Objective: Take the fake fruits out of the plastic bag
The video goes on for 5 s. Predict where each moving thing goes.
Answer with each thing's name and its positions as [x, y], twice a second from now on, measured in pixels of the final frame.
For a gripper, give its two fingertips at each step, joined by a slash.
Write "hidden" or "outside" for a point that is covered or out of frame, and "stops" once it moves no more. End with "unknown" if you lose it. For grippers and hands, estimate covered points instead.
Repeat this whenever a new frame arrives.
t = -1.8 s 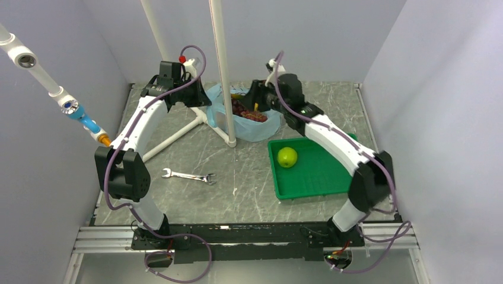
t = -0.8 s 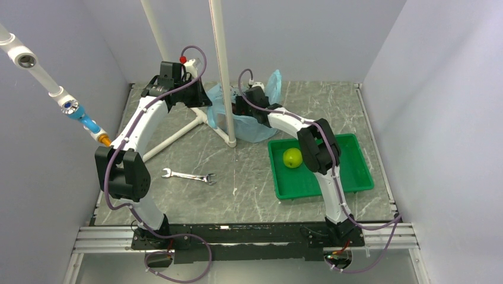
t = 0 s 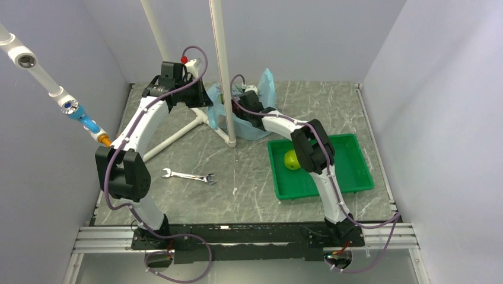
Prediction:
small bunch of red grapes: hidden [244, 103] [249, 91] [273, 85] [324, 123] [317, 152] [319, 156] [322, 158] [323, 159] hidden hidden
large bunch of dark red grapes: hidden [240, 111] [247, 121] [248, 124] [248, 124] [248, 124] hidden hidden [248, 124] hidden hidden
green and orange mango: [228, 99] [233, 99] [237, 99] [238, 99] [238, 99] [238, 99] [238, 99] [238, 99] [238, 99] [238, 99] hidden
robot's right gripper: [241, 119]/[245, 119] [243, 107]/[247, 107] [245, 99]/[249, 98] [264, 92]/[269, 92] [323, 121]/[327, 122] [312, 153]/[316, 155] [304, 144]/[319, 151] [250, 124]/[264, 120] [235, 112]/[241, 111] [244, 125]/[258, 123] [241, 134]/[257, 127]

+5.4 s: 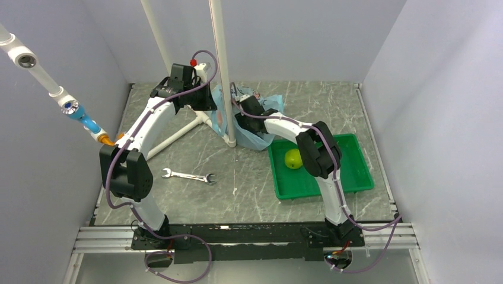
large bunch of dark red grapes: hidden [255, 127] [253, 120] [261, 112] [290, 111] [328, 126] [338, 154] [334, 162] [331, 164] stops
robot's right gripper: [245, 134]/[252, 130] [251, 132]/[254, 130] [251, 118]/[254, 117] [255, 109]/[259, 108] [296, 105]/[300, 104] [333, 126]/[337, 127] [346, 151]/[349, 154] [338, 159]/[340, 162] [335, 151]/[346, 164] [321, 133]/[338, 144] [267, 117]/[281, 116]

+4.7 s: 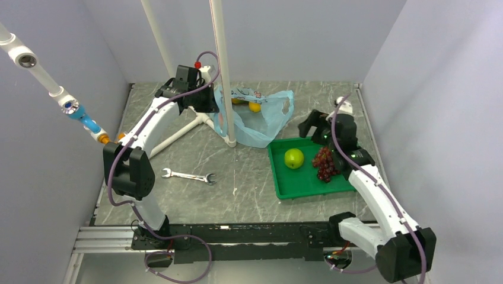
light blue plastic bag: [251, 117] [251, 117] [249, 116] [248, 115] [245, 111] stops
robot's right gripper: [300, 125]/[319, 130] [257, 109]/[263, 109] [244, 110]/[250, 110] [236, 110]/[246, 109] [226, 110]/[240, 108] [216, 115]/[230, 111] [217, 123]/[230, 119] [217, 119]/[230, 116] [214, 114]/[226, 111] [213, 117]/[227, 114] [217, 120]/[228, 118]

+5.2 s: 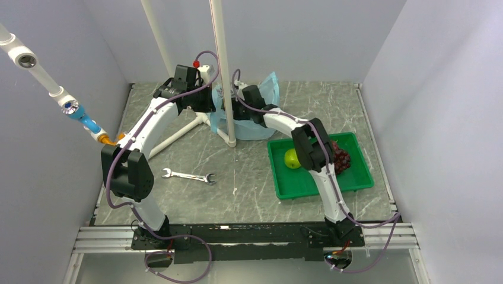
orange-pink peach: hidden [242, 100] [266, 100] [302, 120] [292, 153] [288, 173] [289, 175] [291, 178] [292, 180] [294, 182] [295, 183]
robot's left gripper: [216, 110]/[216, 110] [216, 110]/[216, 110] [216, 110]/[216, 110] [216, 110]/[216, 110] [216, 110]/[216, 110] [216, 110]/[216, 110] [216, 110]/[216, 110] [216, 110]/[216, 110] [215, 109]/[215, 109] [214, 98]/[214, 98] [218, 95]/[218, 95]
robot's right gripper: [221, 120]/[233, 118] [232, 106]/[246, 103] [250, 101]/[265, 99] [299, 118]/[316, 120] [284, 154]/[299, 154] [280, 173]/[295, 173] [280, 176]/[298, 178] [281, 164]/[299, 165] [248, 109]/[260, 108] [234, 118]/[245, 118] [229, 105]/[242, 112]

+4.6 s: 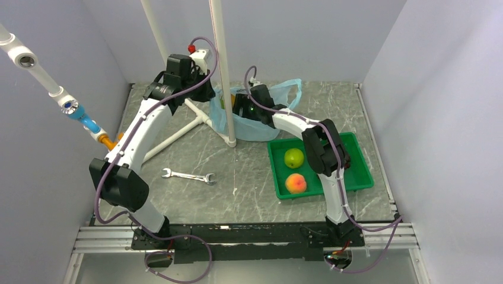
robot's left gripper: [215, 94]/[215, 94] [218, 95]/[218, 95] [219, 101]/[219, 101] [214, 103]/[214, 103] [209, 102]/[209, 102] [206, 103]/[206, 103] [206, 112]/[206, 112] [203, 112]/[203, 112] [199, 97]/[199, 97] [190, 106]/[212, 108] [208, 120]/[218, 118]
robot's right gripper: [231, 115]/[246, 116] [228, 105]/[240, 113] [228, 96]/[237, 108] [230, 99]/[231, 101] [238, 99]/[238, 99] [240, 99]/[240, 99] [237, 103]/[249, 105] [230, 133]/[245, 127] [240, 112]/[254, 113] [228, 110]/[241, 111] [233, 110]/[244, 115]

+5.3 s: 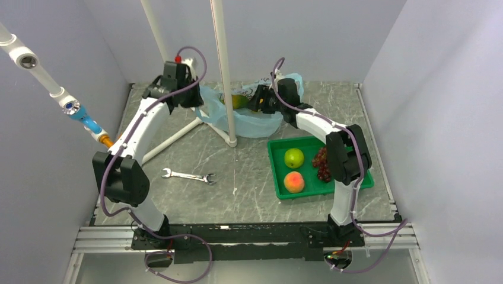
light blue plastic bag: [248, 108] [251, 91] [253, 82] [245, 116] [244, 115] [245, 117] [249, 118] [249, 114] [246, 111] [248, 107] [253, 103]
green and orange mango: [235, 101] hidden hidden [237, 111] [235, 110] [237, 113] [238, 111] [239, 108] [239, 107] [245, 103] [252, 98]
robot's left gripper: [204, 103]/[204, 103] [207, 65]/[207, 65] [204, 72]/[204, 72] [204, 122]/[204, 122] [205, 108]/[205, 108] [201, 119]/[201, 119] [206, 124]/[206, 124] [212, 120]/[212, 120] [214, 123]/[214, 123] [209, 119]/[209, 119] [210, 117]/[210, 117]
robot's right gripper: [246, 106]/[256, 107] [271, 81]/[280, 80] [268, 84]/[281, 84] [248, 125]/[264, 127] [233, 124]/[241, 124] [246, 139]/[253, 138] [242, 117]/[255, 120] [237, 108]/[248, 115] [232, 102]/[244, 109] [238, 105]/[247, 110] [247, 102]/[254, 105]

